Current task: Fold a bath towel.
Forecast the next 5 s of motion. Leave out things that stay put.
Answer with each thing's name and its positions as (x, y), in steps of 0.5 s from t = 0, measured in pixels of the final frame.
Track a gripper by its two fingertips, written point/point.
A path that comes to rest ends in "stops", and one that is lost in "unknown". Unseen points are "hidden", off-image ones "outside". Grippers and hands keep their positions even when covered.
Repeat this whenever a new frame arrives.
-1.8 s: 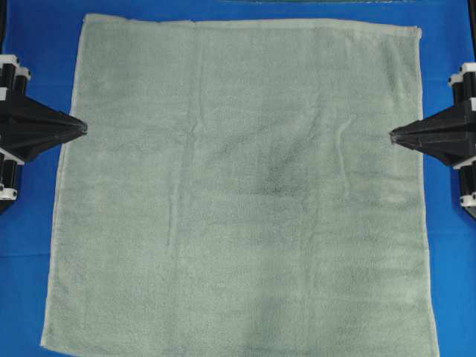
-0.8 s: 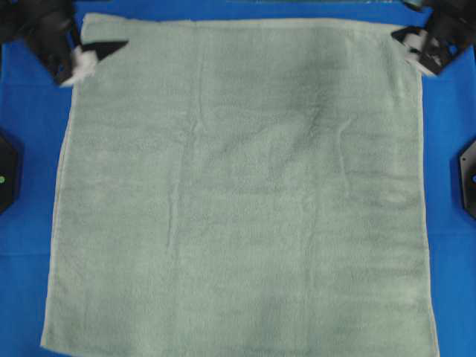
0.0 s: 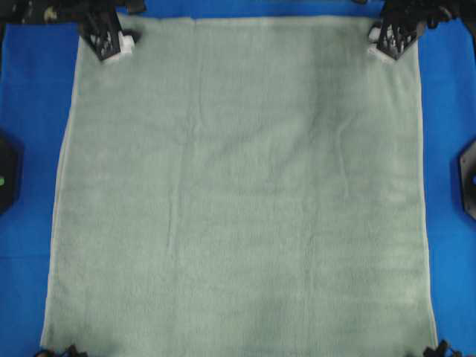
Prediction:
pale green bath towel: (239, 189) (239, 189) (239, 191) (239, 220) (239, 252) (239, 265) stops
robot's left gripper: outside/(141, 40) (136, 38)/(138, 45) (114, 15)/(116, 23) (113, 124)/(114, 132) (95, 275)/(94, 284) (100, 341)/(98, 350) (104, 348)/outside (105, 316)/outside (102, 235)/(94, 277) (107, 172)/(108, 213) (113, 182)/(114, 200)
robot's right gripper: (369, 40)/(388, 5) (379, 39)/(386, 25) (395, 16)/outside (382, 126)/(389, 110) (390, 277)/(393, 259) outside/(386, 344) outside outside/(391, 336) (378, 263)/(394, 221) (377, 207)/(395, 172) (372, 203)/(381, 184)

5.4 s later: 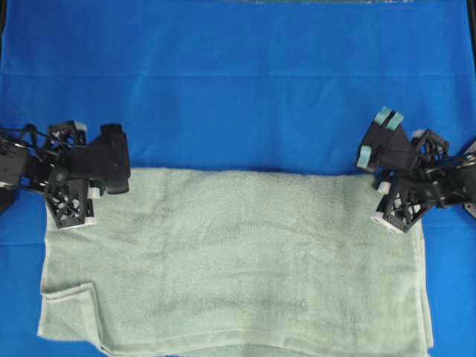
pale green bath towel: (235, 262) (234, 180) (212, 135) (230, 181) (227, 178) (223, 173) (221, 169) stops
robot's left gripper: (104, 173)/(105, 184) (56, 153)/(57, 167) (59, 190)/(60, 204) (84, 267)/(82, 285) (103, 251)/(104, 266) (75, 173)/(80, 183) (65, 155)/(76, 172) (55, 128)/(73, 170) (55, 117)/(73, 160) stops
robot's right gripper: (368, 187)/(376, 171) (384, 92)/(396, 72) outside (448, 25)/(468, 2) (398, 33)/(415, 13) (314, 5)/outside (288, 7)/outside (324, 26)/outside (353, 59)/(384, 24) (350, 78)/(378, 48) (362, 78)/(374, 66)

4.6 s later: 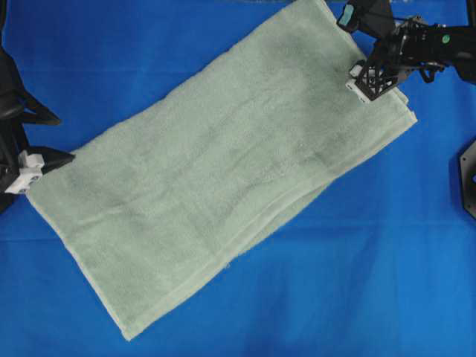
pale green bath towel: (220, 167) (220, 167) (214, 170) (208, 173) (189, 184) (176, 190) stops
robot's left gripper: (57, 118)/(75, 161) (57, 118)/(75, 161) (57, 118)/(75, 161) (63, 119)/(79, 162) (63, 119)/(79, 163) (63, 119)/(79, 163) (63, 119)/(79, 163) (68, 120)/(78, 168) (75, 129)/(78, 180) (90, 214)/(60, 260) (115, 244)/(81, 276)
robot's right gripper: (351, 78)/(378, 49) (362, 79)/(374, 66) (365, 64)/(379, 51) (286, 115)/(297, 99) (197, 178)/(205, 161) (195, 183)/(204, 166) (188, 193)/(207, 149) (266, 165)/(286, 119) (300, 147)/(322, 104) stops

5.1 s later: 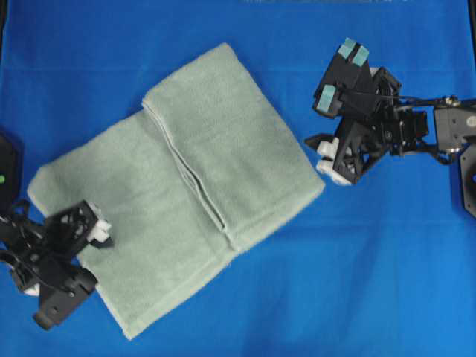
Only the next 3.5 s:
pale green bath towel: (176, 190) (177, 188) (180, 182) (199, 169) (222, 149) (229, 144) stops
robot's left gripper: (115, 240)/(82, 271) (105, 245)/(98, 252) (101, 226)/(94, 234) (117, 190)/(109, 197) (258, 118)/(250, 123) (286, 118)/(279, 124) (284, 86)/(272, 135) (258, 83)/(255, 139)
robot's right gripper: (300, 147)/(321, 104) (300, 147)/(321, 104) (302, 148)/(323, 105) (318, 148)/(339, 105) (337, 149)/(356, 107) (346, 149)/(364, 106) (346, 149)/(364, 106) (341, 143)/(358, 97)

